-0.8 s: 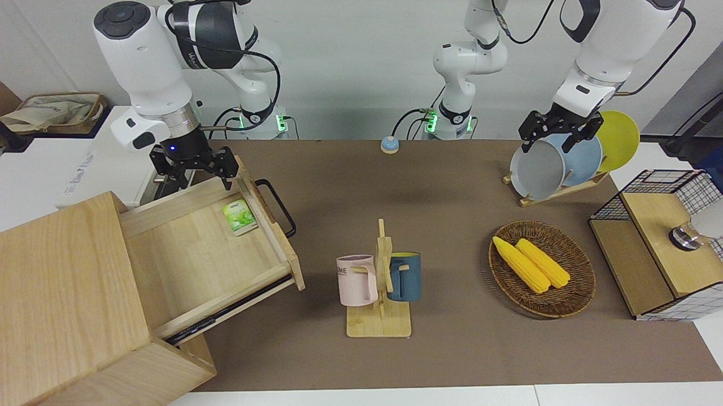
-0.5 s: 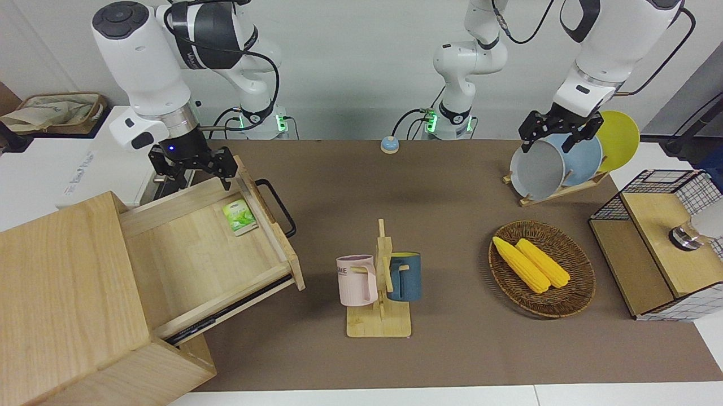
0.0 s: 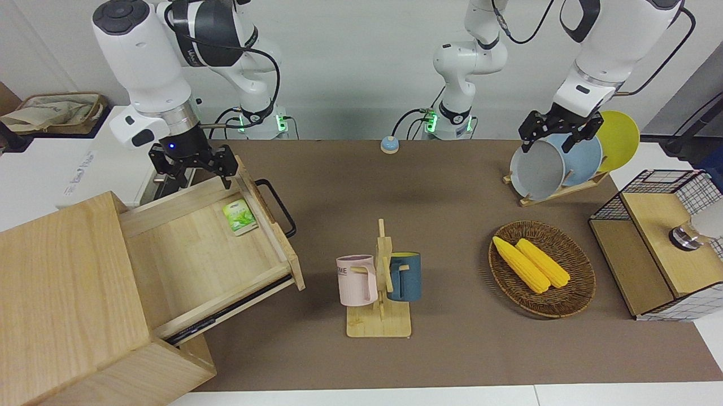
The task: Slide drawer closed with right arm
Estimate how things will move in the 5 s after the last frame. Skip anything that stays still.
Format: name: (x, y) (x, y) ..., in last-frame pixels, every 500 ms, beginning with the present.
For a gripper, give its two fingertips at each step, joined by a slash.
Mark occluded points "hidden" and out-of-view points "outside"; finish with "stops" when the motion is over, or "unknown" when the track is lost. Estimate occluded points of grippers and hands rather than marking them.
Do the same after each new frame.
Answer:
wooden drawer with black handle: (206, 250) (206, 250) (206, 250) (206, 250) (206, 250) (206, 250) (206, 250) (206, 250) (206, 250) (181, 262) (153, 276)
small green packet: (239, 217) (239, 217) (239, 217) (239, 217) (239, 217) (239, 217) (239, 217) (239, 217) (239, 217) (214, 228) (185, 240)
left gripper: (182, 184)/(228, 187) (184, 173)/(218, 180) (187, 163)/(208, 173) (204, 157)/(214, 168) (249, 160)/(253, 169) (294, 163)/(292, 170) (317, 175)/(312, 180) (312, 195)/(307, 199) (298, 209)/(293, 214) (274, 222)/(269, 227) (249, 236)/(244, 240)

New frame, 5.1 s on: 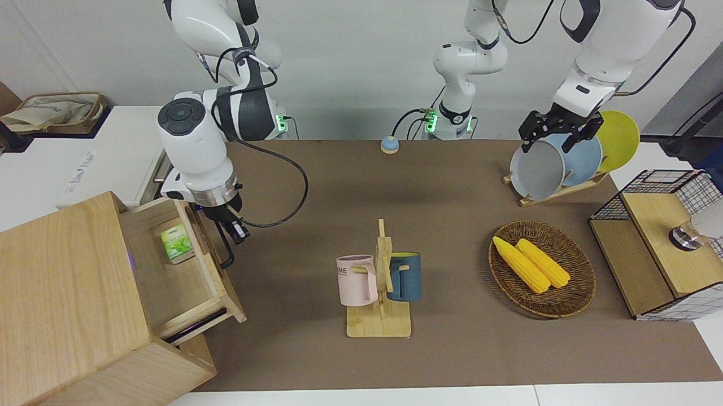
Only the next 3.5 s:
wooden drawer with black handle: (146, 280) (123, 290) (103, 300) (90, 307) (84, 310) stops
small green packet: (177, 244) (153, 254) (138, 261) hidden hidden hidden hidden hidden
left gripper: (242, 239)/(237, 244) (219, 247)/(215, 251) (200, 252)/(196, 257) (189, 255)/(185, 261) (184, 257)/(180, 263) (211, 251)/(206, 256) (237, 220)/(237, 223) (231, 188)/(238, 189)

